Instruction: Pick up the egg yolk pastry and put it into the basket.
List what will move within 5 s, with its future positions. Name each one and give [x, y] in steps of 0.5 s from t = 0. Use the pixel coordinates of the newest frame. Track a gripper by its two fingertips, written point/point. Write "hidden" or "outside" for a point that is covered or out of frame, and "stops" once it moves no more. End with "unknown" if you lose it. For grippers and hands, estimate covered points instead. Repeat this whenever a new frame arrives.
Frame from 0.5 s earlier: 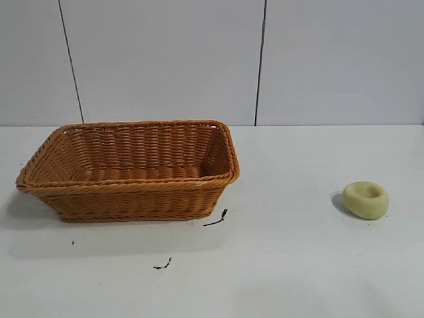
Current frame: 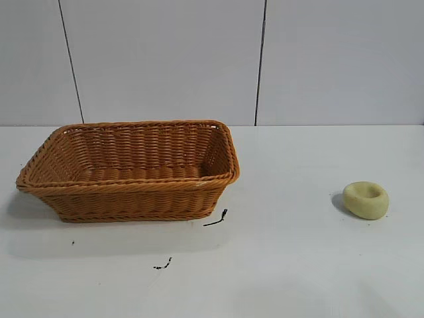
pale yellow egg yolk pastry: [366, 200] [366, 200] [366, 200] [366, 200] [366, 200] [366, 200] [367, 197] [369, 191] [380, 102] [354, 45] [224, 44]
black robot gripper: outside outside outside outside outside [339, 191]/[399, 191] [345, 193]/[395, 189] [358, 195]/[388, 186] [370, 110]/[396, 97] [343, 52]/[370, 39] [214, 52]/[239, 38]

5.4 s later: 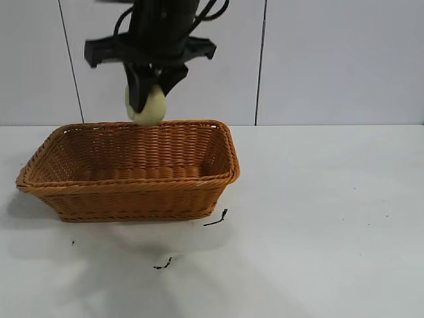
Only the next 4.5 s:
pale yellow egg yolk pastry: [146, 103] [146, 162] [144, 176] stops
black robot gripper: [137, 113]/[159, 99] [138, 171]/[156, 157] [121, 170]/[170, 153] [191, 131]/[241, 119] [262, 91]/[312, 84] [332, 51]/[383, 50] outside outside outside outside

